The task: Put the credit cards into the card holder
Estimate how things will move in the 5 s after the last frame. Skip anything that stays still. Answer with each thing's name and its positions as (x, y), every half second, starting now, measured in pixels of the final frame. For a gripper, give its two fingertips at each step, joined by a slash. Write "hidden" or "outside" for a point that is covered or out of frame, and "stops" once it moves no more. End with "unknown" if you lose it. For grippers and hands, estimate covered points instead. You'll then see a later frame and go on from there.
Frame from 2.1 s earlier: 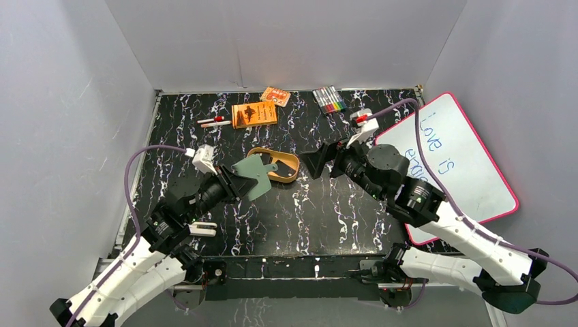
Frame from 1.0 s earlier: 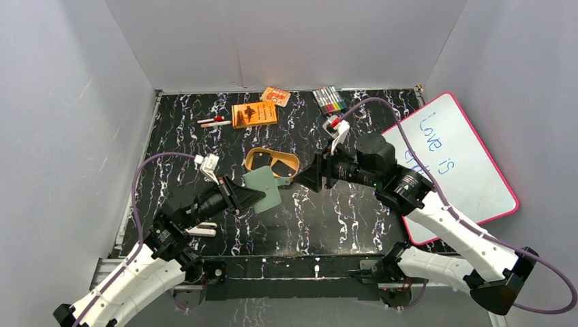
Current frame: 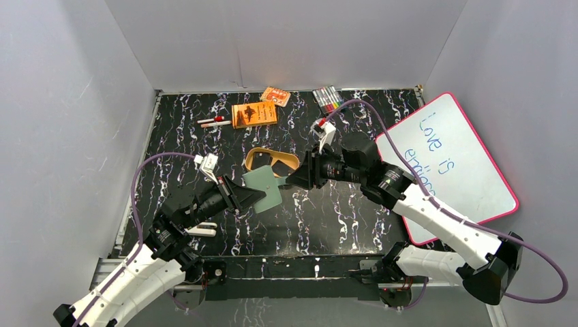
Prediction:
green card holder: (262, 189) (262, 189) (262, 189) (262, 189) (266, 182) (268, 176) (268, 174) (271, 173) (271, 174) (268, 177) (266, 179)
robot's left gripper: (264, 192)/(265, 192) (264, 192)/(265, 192) (263, 192)/(265, 192) (263, 192)/(265, 192) (266, 185)/(269, 185) (268, 179)/(271, 179) (268, 177)/(271, 177) (268, 176)/(271, 176) (273, 176)/(276, 176) (267, 179)/(271, 179) (265, 181)/(268, 181)

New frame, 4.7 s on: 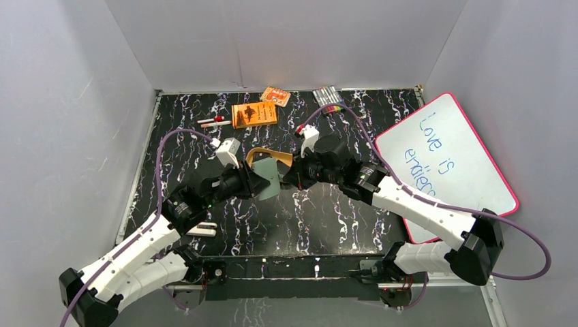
robot's right gripper: (284, 178)/(284, 178) (280, 178)/(280, 178) (276, 179)/(276, 179) (274, 180)/(274, 180) (272, 179)/(272, 179) (270, 179)/(270, 179) (269, 181)/(269, 181) stops

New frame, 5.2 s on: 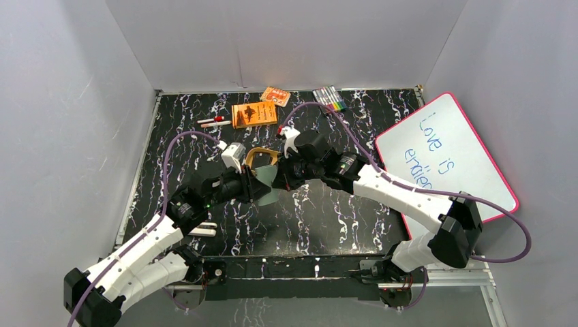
green card holder: (266, 185) (266, 185) (264, 183) (266, 185) (269, 196) (272, 204) (274, 204) (271, 197) (272, 190) stops
robot's left gripper: (269, 188)/(272, 189) (270, 188)/(273, 189) (266, 187)/(269, 188) (265, 189)/(268, 190) (269, 200)/(270, 204) (275, 206)/(274, 211) (275, 208)/(274, 212) (271, 199)/(269, 219) (276, 198)/(277, 206) (278, 200)/(277, 209) (277, 205)/(277, 207)
robot's right gripper: (272, 185)/(272, 185) (271, 185)/(271, 185) (268, 184)/(269, 184) (265, 186)/(276, 176) (286, 205)/(289, 186) (282, 202)/(281, 184) (273, 198)/(272, 195) (271, 186)/(271, 184) (272, 180)/(273, 179) stops

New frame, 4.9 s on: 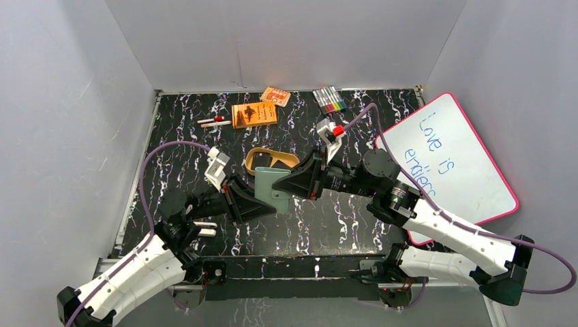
green card holder: (272, 190) (264, 183) (262, 173) (258, 174) (261, 172) (260, 170) (265, 178) (267, 180) (266, 182) (264, 183) (252, 178)
robot's left gripper: (277, 205)/(277, 208) (271, 197)/(271, 200) (271, 189)/(271, 192) (268, 189)/(267, 192) (270, 188)/(269, 191) (270, 188)/(269, 190) (260, 183)/(259, 197) (262, 184)/(262, 191) (264, 183)/(263, 190) (264, 186)/(264, 189) (250, 174)/(252, 175)
robot's right gripper: (273, 181)/(273, 179) (288, 197)/(288, 180) (277, 193)/(278, 179) (282, 191)/(286, 177) (272, 191)/(274, 182) (269, 185)/(269, 183) (275, 190)/(275, 190) (277, 191)/(277, 191) (276, 194)/(276, 194) (276, 196)/(276, 196) (284, 190)/(293, 176)

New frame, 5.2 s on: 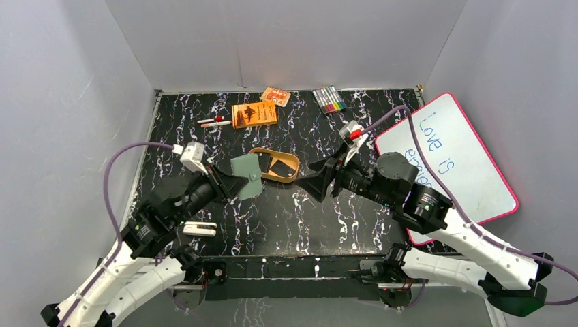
green card holder: (247, 176) (255, 194) (267, 200) (273, 201) (286, 205) (289, 203) (288, 204) (289, 201) (301, 197) (323, 200) (322, 203)
robot's left gripper: (245, 178)/(248, 178) (252, 195)/(254, 195) (263, 201)/(265, 202) (272, 203)/(274, 203) (288, 205)/(290, 204) (287, 205)/(289, 204) (286, 205)/(288, 204) (284, 206)/(287, 204) (299, 195)/(302, 194) (321, 202)/(326, 201) (312, 204)/(323, 203)
robot's right gripper: (294, 179)/(308, 165) (287, 189)/(304, 178) (283, 195)/(295, 177) (292, 180)/(310, 168) (304, 181)/(325, 174) (305, 182)/(326, 176) (306, 182)/(326, 176) (306, 184)/(326, 178) (316, 179)/(338, 172) (321, 179)/(343, 172) (322, 179)/(343, 173)

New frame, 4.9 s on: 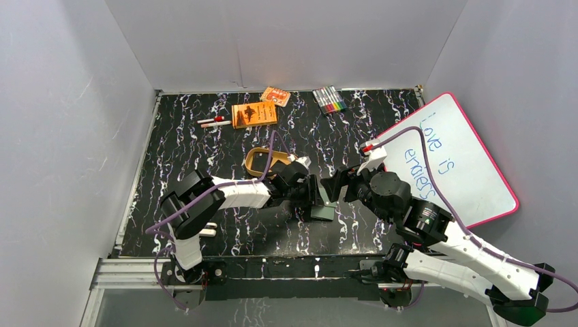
robot's left gripper: (313, 204)/(323, 203) (309, 203)/(322, 203) (308, 203)/(324, 203) (299, 199)/(322, 199) (262, 187)/(287, 181) (217, 200)/(243, 184) (212, 119)/(248, 112) (218, 109)/(249, 102) (161, 110)/(192, 102) (161, 93)/(196, 83) (167, 74)/(204, 67)
robot's right gripper: (322, 179)/(343, 172) (322, 179)/(343, 173) (321, 180)/(342, 174) (321, 180)/(342, 174) (316, 174)/(341, 170) (310, 151)/(336, 153) (301, 79)/(335, 74) (296, 98)/(329, 85) (350, 113)/(386, 107) (358, 54)/(398, 47) (305, 17)/(352, 2)

